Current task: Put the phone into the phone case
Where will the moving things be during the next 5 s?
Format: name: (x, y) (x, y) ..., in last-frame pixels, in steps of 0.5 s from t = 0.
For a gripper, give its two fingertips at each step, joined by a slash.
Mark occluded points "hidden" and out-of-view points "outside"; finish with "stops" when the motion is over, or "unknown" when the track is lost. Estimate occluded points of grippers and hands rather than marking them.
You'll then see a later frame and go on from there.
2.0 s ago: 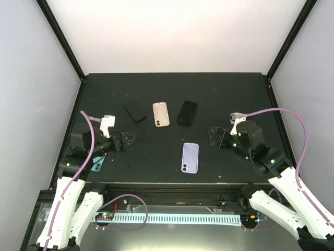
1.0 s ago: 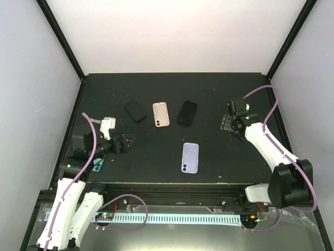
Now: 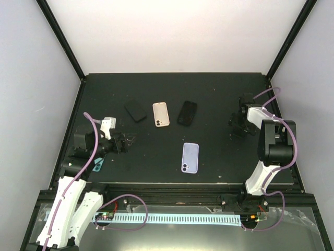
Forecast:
black phone: (240, 129) (239, 129) (235, 129) (219, 128) (185, 128) (160, 155) (155, 155) (156, 154) (158, 152) (158, 150) (157, 149)
robot's left gripper: (122, 134)/(137, 136) (123, 135)/(137, 136) (122, 135)/(137, 137) (122, 138)/(136, 137) (128, 136)/(139, 135) (138, 136)/(144, 135) (144, 142)/(146, 141) (146, 142)/(146, 142) (145, 141)/(145, 140) (142, 142)/(142, 141) (140, 143)/(141, 142)
robot's right gripper: (233, 125)/(250, 132) (233, 126)/(247, 132) (231, 130)/(244, 136) (213, 130)/(226, 132) (182, 138)/(193, 132) (162, 166)/(168, 152) (158, 165)/(164, 151) (158, 163)/(166, 147) (160, 161)/(166, 146) (157, 164)/(160, 154) (157, 156)/(158, 153)

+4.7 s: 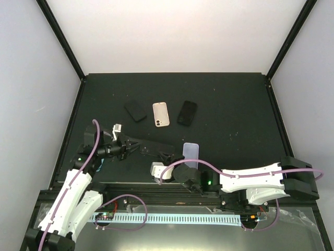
black phone: (157, 149) (157, 149) (158, 149) (174, 145) (198, 148) (208, 159) (203, 166) (193, 169) (195, 164) (200, 159) (205, 154)
lavender phone case: (190, 158) (190, 158) (190, 158) (190, 158) (190, 158) (190, 158) (184, 160) (174, 163) (169, 166) (173, 165) (177, 165)
robot's left gripper: (141, 143)/(141, 142) (140, 144)/(141, 143) (139, 147)/(140, 140) (133, 151)/(140, 138) (140, 152)/(150, 147) (149, 155)/(159, 152) (147, 156)/(158, 153) (145, 156)/(156, 153) (150, 162)/(158, 160) (156, 162)/(161, 160) (175, 142)/(181, 140)
robot's right gripper: (157, 160)/(159, 153) (158, 155)/(158, 154) (157, 154)/(158, 153) (169, 152)/(169, 151) (199, 142)/(200, 142) (208, 155)/(209, 154) (205, 164)/(206, 164) (191, 169)/(192, 168) (196, 162)/(197, 162) (205, 155)/(206, 155) (208, 154)/(209, 154)

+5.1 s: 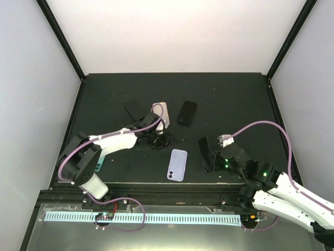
black phone: (206, 154) (207, 153) (206, 153) (206, 154) (206, 155) (206, 156) (206, 156) (205, 158) (198, 163) (187, 167) (177, 166)
lavender phone case: (177, 165) (177, 165) (177, 165) (178, 163) (178, 161) (181, 159) (183, 161) (181, 162) (174, 165) (169, 168) (169, 168)
robot's left gripper: (170, 146)/(178, 144) (163, 171)/(173, 169) (166, 181)/(174, 178) (170, 179)/(174, 177) (163, 169)/(166, 167) (165, 173)/(170, 171) (167, 164)/(168, 164) (165, 155)/(165, 155) (161, 154)/(161, 155) (145, 136)/(156, 141) (144, 150)/(156, 151)
robot's right gripper: (209, 154)/(210, 154) (210, 153)/(211, 153) (209, 153)/(210, 153) (209, 154)/(210, 154) (209, 155)/(210, 155) (209, 155)/(210, 155) (210, 157)/(211, 157) (211, 157)/(212, 157) (201, 162)/(202, 162) (192, 164)/(192, 164) (178, 164)/(179, 163)

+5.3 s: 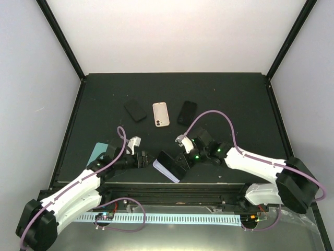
robot's left gripper: (146, 158)/(156, 157) (149, 163)/(156, 161) (154, 166)/(160, 165) (151, 167)/(158, 166) (151, 169)/(158, 168) (155, 169)/(162, 168) (149, 170)/(157, 168) (150, 171)/(157, 169) (155, 164)/(160, 163) (154, 159)/(160, 158) (156, 165)/(161, 164)
robot's right gripper: (174, 162)/(174, 162) (173, 162)/(173, 162) (170, 163)/(170, 163) (168, 163)/(169, 162) (168, 163)/(169, 163) (168, 163)/(169, 163) (171, 163)/(174, 161) (170, 161)/(177, 160) (169, 162)/(175, 162) (172, 160)/(178, 161) (167, 159)/(173, 160)

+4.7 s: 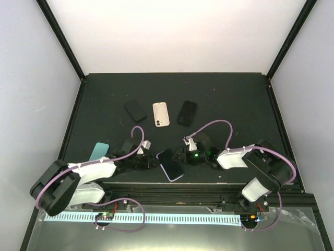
black phone: (170, 165) (168, 166) (165, 166) (164, 166) (163, 166) (163, 166) (164, 167) (164, 164) (166, 153) (165, 147) (165, 150)
lavender phone case: (170, 166) (167, 166) (165, 166) (164, 166) (164, 166) (164, 166) (164, 167) (164, 164) (166, 153) (165, 147) (165, 150)
robot's left gripper: (154, 164)/(160, 163) (157, 165)/(160, 164) (156, 165)/(160, 164) (155, 165)/(160, 164) (153, 164)/(158, 164) (153, 164)/(159, 163) (153, 164)/(159, 163) (153, 164)/(160, 163) (153, 156)/(159, 156) (157, 153)/(157, 153) (159, 152)/(159, 152)
robot's right gripper: (171, 158)/(178, 160) (167, 160)/(172, 161) (164, 158)/(168, 161) (164, 159)/(168, 161) (164, 159)/(167, 161) (165, 159)/(167, 161) (166, 161)/(167, 161) (166, 159)/(167, 159) (170, 146)/(170, 146) (171, 141)/(171, 141) (171, 144)/(172, 144)

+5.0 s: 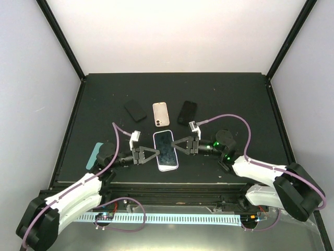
black phone: (165, 151) (169, 156) (169, 162) (168, 163) (168, 159) (168, 149) (167, 145) (167, 144) (170, 141) (193, 124) (205, 130)
lavender phone case: (165, 151) (169, 156) (169, 162) (168, 163) (168, 159) (168, 149) (167, 145) (167, 144) (170, 141) (193, 124) (205, 130)
robot's left gripper: (159, 152)/(159, 152) (161, 152)/(161, 153) (161, 157)/(161, 158) (160, 158)/(160, 159) (161, 156)/(161, 156) (159, 146)/(160, 146) (159, 142)/(159, 142) (158, 142)/(159, 142) (151, 144)/(159, 143) (139, 144)/(154, 144) (136, 145)/(152, 146)
robot's right gripper: (172, 144)/(172, 144) (176, 148)/(176, 148) (173, 141)/(175, 140) (171, 145)/(173, 144) (172, 145)/(174, 144) (174, 153)/(178, 154) (175, 153)/(176, 155) (175, 155)/(175, 155) (177, 151)/(177, 151) (196, 132)/(197, 132) (208, 136)/(209, 137)

